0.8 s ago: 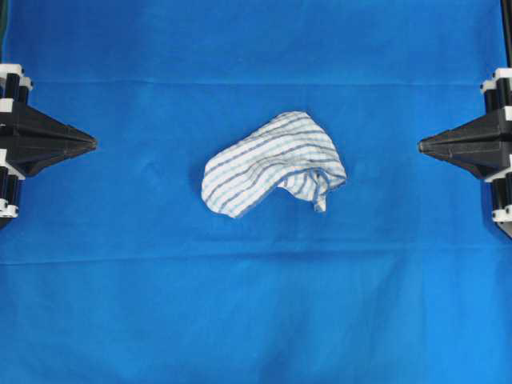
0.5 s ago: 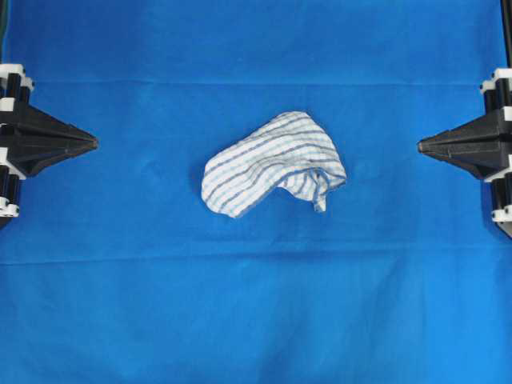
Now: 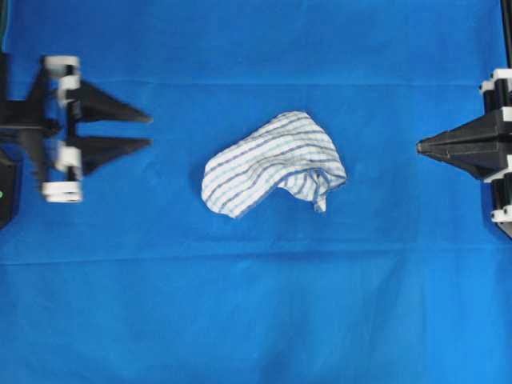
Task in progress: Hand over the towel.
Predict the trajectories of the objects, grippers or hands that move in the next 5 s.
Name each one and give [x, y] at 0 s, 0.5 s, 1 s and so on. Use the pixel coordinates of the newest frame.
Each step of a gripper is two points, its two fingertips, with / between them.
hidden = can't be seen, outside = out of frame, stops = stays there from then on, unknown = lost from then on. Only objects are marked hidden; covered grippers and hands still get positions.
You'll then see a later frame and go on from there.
blue-striped white towel: [274, 163] [275, 163] [277, 163] [271, 160] [244, 155] [205, 151] [198, 149] [194, 149] [181, 152] [192, 158] [238, 157]
robot's left gripper: [143, 111]/[144, 142] [215, 119]/[224, 173] [234, 140]/[243, 187] [234, 157]/[235, 163] [203, 118]/[203, 125] [158, 115]/[158, 124] [160, 117]/[160, 125] [161, 117]/[161, 125] [161, 119]/[161, 127] [167, 126]/[167, 135] [150, 87]/[147, 165]
robot's right gripper: [416, 168]/[414, 149] [411, 171]/[409, 152] [403, 175]/[401, 157] [402, 175]/[401, 157] [403, 175]/[401, 157] [402, 176]/[400, 158] [370, 185]/[367, 151] [254, 198]/[253, 129] [181, 208]/[181, 141] [181, 182]/[181, 164] [237, 177]/[236, 158]

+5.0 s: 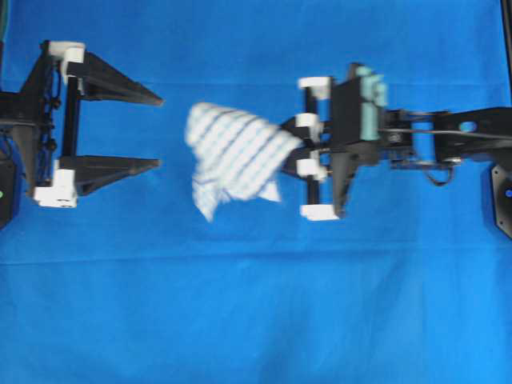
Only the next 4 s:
blue-striped white towel: [239, 157] [284, 141] [278, 138] [251, 155] [246, 160] [248, 160] stops
robot's left gripper: [149, 87]/[146, 165] [122, 86]/[118, 164] [124, 87]/[119, 165] [124, 89]/[120, 166] [125, 92]/[121, 168] [125, 94]/[121, 169] [125, 94]/[121, 169] [124, 93]/[120, 169] [88, 91]/[83, 166]
robot's right gripper: [239, 176]/[239, 158] [300, 168]/[299, 149] [270, 153]/[272, 136] [252, 175]/[254, 161] [257, 183]/[258, 169] [256, 195]/[262, 145] [286, 171]/[290, 108] [304, 167]/[307, 101] [358, 164]/[359, 93]

